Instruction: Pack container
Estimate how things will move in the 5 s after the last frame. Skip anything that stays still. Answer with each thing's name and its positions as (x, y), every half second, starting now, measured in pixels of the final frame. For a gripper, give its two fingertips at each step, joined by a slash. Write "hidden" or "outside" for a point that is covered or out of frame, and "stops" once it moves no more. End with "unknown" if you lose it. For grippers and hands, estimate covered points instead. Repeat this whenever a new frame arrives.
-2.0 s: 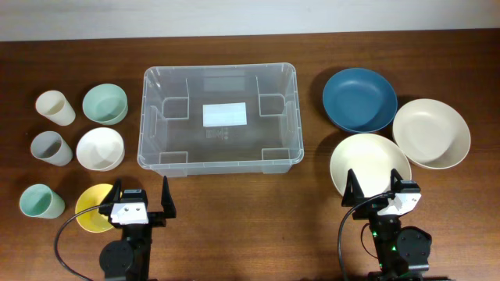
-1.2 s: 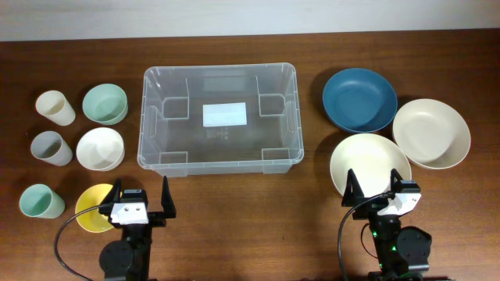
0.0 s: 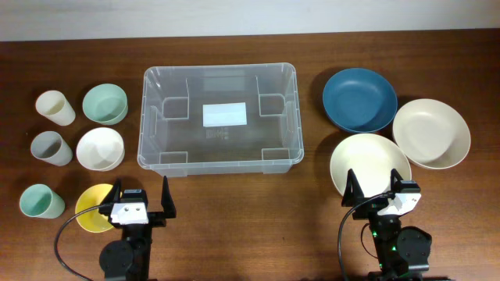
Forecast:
large cream bowl: (370, 171) (370, 171) (370, 171) (370, 171) (370, 171) (370, 171) (368, 170) (359, 167) (387, 134) (291, 94) (217, 93)
robot's right gripper: (351, 171)/(389, 171) (350, 167)/(386, 164) (377, 148)/(425, 151) (405, 155)/(440, 179) (394, 176)/(423, 201) (384, 185)/(409, 207) (393, 196)/(395, 198) (378, 195)/(378, 195) (398, 170)/(398, 170) (337, 66)/(337, 66) (242, 91)/(242, 91)

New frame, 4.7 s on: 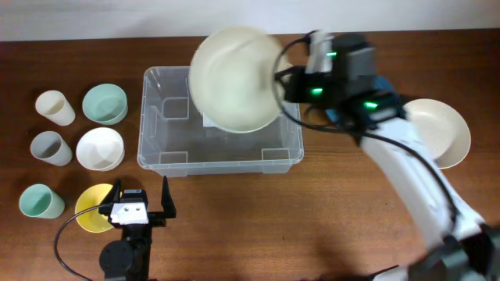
large cream bowl: (239, 79) (203, 103) (197, 116) (199, 127) (198, 128) (198, 128) (198, 128) (198, 128) (195, 129) (194, 129) (201, 130)
robot's right gripper: (276, 77)/(276, 77) (231, 100)/(231, 100) (231, 110)/(233, 110) (224, 118)/(234, 118) (227, 116)/(240, 116) (251, 111)/(251, 111) (244, 121)/(244, 121) (238, 127)/(238, 127) (235, 129)/(235, 129) (233, 130)/(233, 130) (265, 123)/(265, 123)

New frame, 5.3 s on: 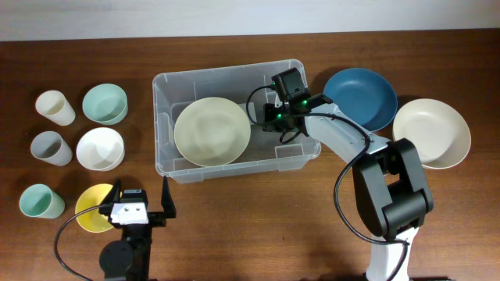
robot's right gripper: (269, 122)/(269, 122) (256, 129)/(256, 129) (251, 131)/(251, 131) (246, 127)/(246, 127) (249, 107)/(266, 108) (410, 66)/(442, 94) (448, 129)/(460, 165) (432, 143)/(444, 177) (432, 144)/(442, 172) (432, 150)/(441, 174) (433, 161)/(437, 171)

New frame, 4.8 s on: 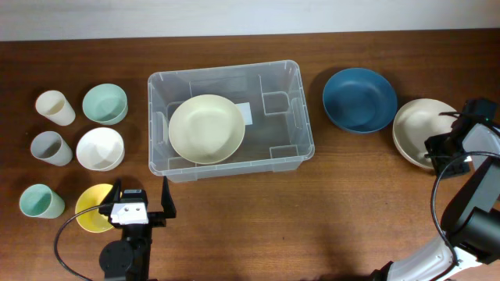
large beige bowl: (431, 133) (442, 114) (452, 94) (427, 60) (230, 89) (215, 113) (209, 123) stops
robot's right gripper: (432, 155)/(439, 174) (446, 172)/(446, 172) (462, 165)/(462, 165) (438, 92)/(438, 92) (268, 80)/(268, 80) (241, 96)/(242, 96) (299, 53)/(322, 63) (380, 84)/(402, 104) (367, 105)/(387, 123) (364, 110)/(384, 127) (371, 116)/(375, 120)

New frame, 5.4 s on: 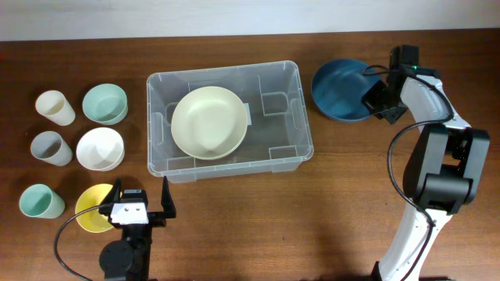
large blue bowl: (347, 90) (342, 81) (352, 66) (337, 66) (283, 89) (229, 112) (208, 122) stops
robot's right gripper: (372, 111)/(372, 111) (369, 97)/(369, 97) (379, 88)/(379, 88) (363, 48)/(363, 48) (247, 86)/(247, 86) (237, 101)/(240, 101) (233, 99)/(250, 99) (306, 39)/(346, 44) (462, 76)/(492, 111) (449, 102)/(475, 135) (437, 116)/(461, 147)

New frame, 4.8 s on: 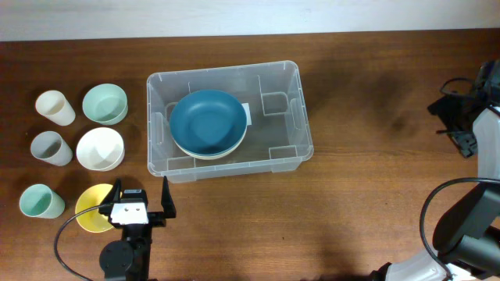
small yellow bowl: (100, 208) (100, 208) (100, 208) (100, 208) (100, 208) (100, 208) (100, 208) (100, 208) (100, 212) (94, 210) (60, 163)
robot's left gripper: (120, 180)/(164, 178) (119, 179)/(163, 177) (107, 171)/(155, 169) (67, 142)/(121, 134) (54, 159)/(102, 141) (83, 203)/(123, 180) (93, 217)/(129, 192) (100, 216)/(129, 194) (117, 207)/(122, 203) (123, 209)/(123, 209) (81, 117)/(81, 117)

